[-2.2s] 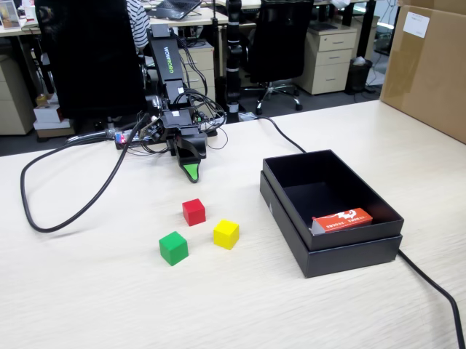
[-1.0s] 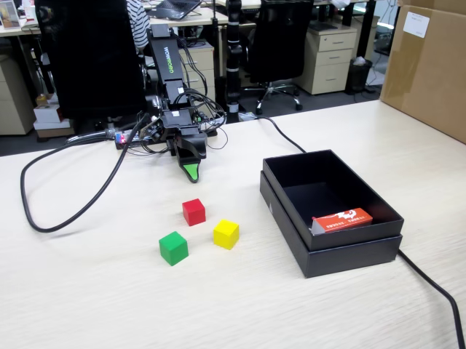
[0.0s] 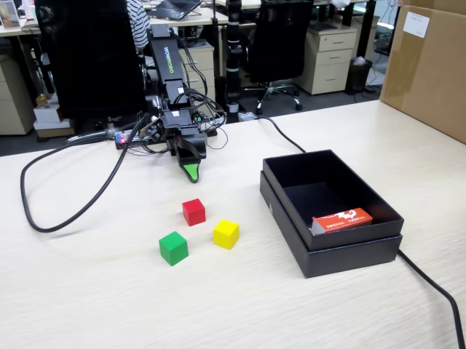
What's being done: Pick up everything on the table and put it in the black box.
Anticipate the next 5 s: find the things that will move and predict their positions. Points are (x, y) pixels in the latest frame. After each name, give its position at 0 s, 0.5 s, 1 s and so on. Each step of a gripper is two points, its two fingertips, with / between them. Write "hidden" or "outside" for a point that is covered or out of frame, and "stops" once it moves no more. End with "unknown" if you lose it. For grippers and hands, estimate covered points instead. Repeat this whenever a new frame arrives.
black robot gripper: (194, 182)/(200, 158) (194, 182)/(200, 158) (194, 182)/(200, 158) (194, 182)/(200, 158) (194, 182)/(200, 158) (194, 182)/(200, 158) (195, 182)/(201, 158) (195, 185)/(201, 167) (193, 192)/(201, 188) (192, 200)/(200, 209) (193, 200)/(200, 216)

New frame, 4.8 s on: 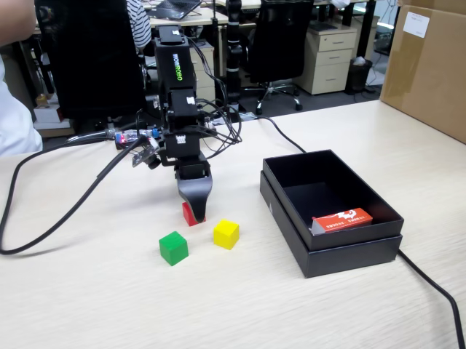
red cube: (194, 212) (198, 200) (217, 182) (292, 146) (296, 171) (297, 194) stops
green cube: (173, 248) (173, 248) (173, 248) (173, 248) (173, 248) (173, 248) (173, 248) (173, 248) (173, 248) (183, 239) (233, 193)
black robot gripper: (191, 204)/(199, 221) (196, 195)/(201, 210) (214, 180)/(219, 193) (287, 148)/(302, 156) (291, 173)/(306, 180) (291, 190)/(317, 198) (265, 143)/(284, 138) (187, 182)/(195, 190) (170, 227)/(175, 246) (181, 236)/(185, 256) (229, 196)/(239, 206)

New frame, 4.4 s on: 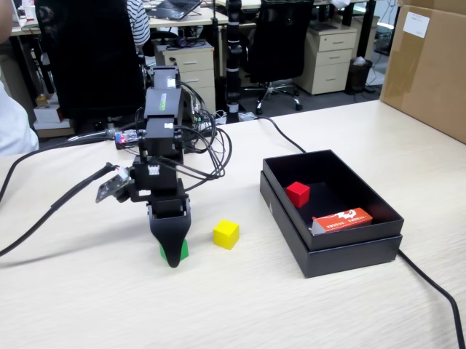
green cube: (173, 248) (223, 202) (273, 156) (306, 139) (314, 165) (323, 190) (328, 206) stops
yellow cube: (226, 234) (226, 234) (226, 234) (226, 234) (226, 234) (226, 234) (226, 234) (226, 234) (226, 234) (225, 233) (256, 213)
black robot gripper: (171, 244)/(174, 266) (219, 204)/(228, 216) (267, 163)/(283, 167) (288, 144)/(307, 142) (267, 156)/(286, 154) (247, 168)/(265, 166) (221, 188)/(238, 193) (215, 214)/(232, 233) (218, 231)/(236, 248) (221, 231)/(235, 246) (252, 211)/(267, 223)

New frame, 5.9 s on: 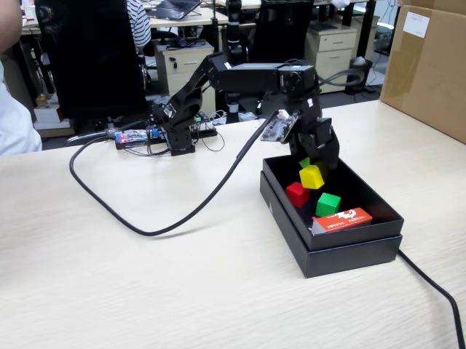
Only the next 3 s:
yellow cube: (312, 177) (313, 183) stops
black robot gripper: (308, 174)/(325, 180) (303, 159)/(329, 154) (267, 152)/(289, 143) (198, 160)/(203, 155) (191, 174)/(194, 165) (190, 180)/(193, 164) (191, 182)/(194, 163)

